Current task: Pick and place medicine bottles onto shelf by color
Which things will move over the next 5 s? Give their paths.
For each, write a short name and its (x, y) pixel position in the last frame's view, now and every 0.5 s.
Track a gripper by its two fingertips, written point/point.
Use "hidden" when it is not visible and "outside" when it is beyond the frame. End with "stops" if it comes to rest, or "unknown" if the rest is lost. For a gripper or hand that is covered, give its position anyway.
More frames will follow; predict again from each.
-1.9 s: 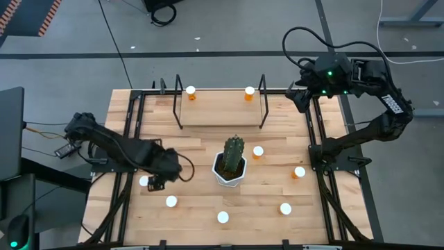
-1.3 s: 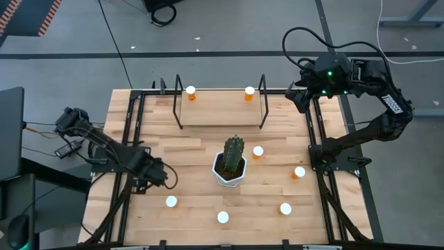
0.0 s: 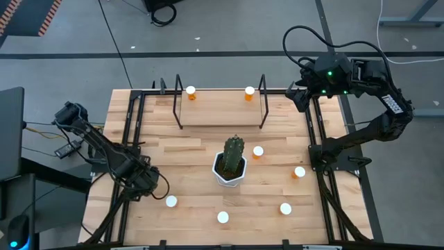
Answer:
orange medicine bottle: hidden hidden hidden hidden hidden (170, 164) hidden hidden hidden (187, 113) (188, 114)
robot's left gripper: (144, 175)/(140, 191) (147, 177)/(145, 192) (145, 177)/(144, 191) (149, 179)/(149, 189) (157, 176)/(159, 186) (175, 152)/(175, 161) (194, 118)/(195, 128) (192, 107)/(192, 116) (191, 110)/(190, 118) (187, 107)/(185, 115) (187, 110)/(186, 118)

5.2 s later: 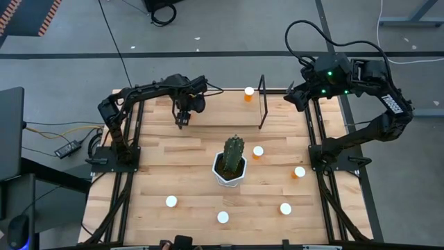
robot's left gripper: (188, 109)/(186, 118) (189, 108)/(188, 117) (189, 108)/(187, 119) (188, 107)/(185, 118) (192, 101)/(189, 113) (191, 102)/(191, 114) (189, 118)/(190, 130) (183, 129)/(187, 139) (183, 146)/(187, 155) (177, 167)/(181, 176) (180, 168)/(184, 177)
robot's right gripper: (283, 99)/(293, 90) (283, 99)/(293, 90) (283, 99)/(293, 90) (283, 99)/(293, 90) (284, 98)/(294, 89) (285, 99)/(294, 89) (287, 103)/(296, 92) (288, 106)/(296, 94) (287, 110)/(295, 99) (287, 108)/(295, 96) (271, 124)/(279, 112)

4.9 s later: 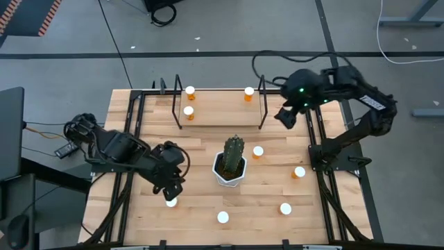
robot's left gripper: (181, 171)/(185, 180) (182, 164)/(187, 172) (183, 159)/(188, 166) (185, 150)/(192, 157) stops
robot's right gripper: (274, 119)/(283, 107) (266, 130)/(271, 116) (267, 125)/(269, 109) (273, 134)/(273, 120) (267, 151)/(264, 137) (265, 152)/(263, 138) (260, 154)/(261, 141) (256, 153)/(259, 141) stops

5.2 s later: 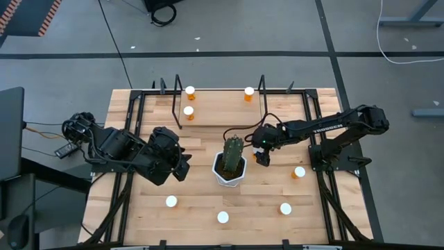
orange medicine bottle: (257, 153) (258, 153) (257, 152) (255, 151) (253, 128) (250, 110) hidden (250, 105) (250, 109) stops
white bottle cap: (258, 151) (259, 151) (258, 150) (256, 149) (254, 126) (250, 107) hidden hidden hidden (249, 109) (248, 107)
robot's right gripper: (254, 155)/(257, 142) (254, 158)/(258, 145) (256, 157)/(259, 146) (251, 152)/(254, 144) (245, 126)/(249, 117) (247, 114)/(250, 105) (243, 112)/(245, 104) (250, 112)/(251, 104) (247, 114)/(248, 106) stops

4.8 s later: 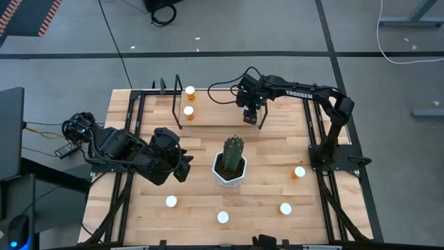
robot's right gripper: (245, 116)/(246, 108) (247, 116)/(250, 107) (248, 114)/(250, 105) (240, 104)/(243, 96) (241, 110)/(244, 102) (249, 109)/(252, 101) (247, 112)/(251, 105) stops

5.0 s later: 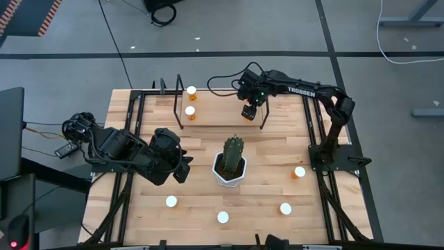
orange medicine bottle: (248, 115) (249, 111) (247, 113) (249, 115) (252, 115) (256, 116) (266, 147) (271, 152) stops
robot's right gripper: (246, 113)/(251, 104) (248, 114)/(252, 105) (246, 118)/(250, 110) (247, 118)/(251, 111) (250, 118)/(251, 115) (257, 122)/(259, 119) (268, 149)/(269, 145) (276, 156)/(277, 153) (272, 158)/(276, 152) (268, 155)/(273, 147) (262, 135)/(267, 127)

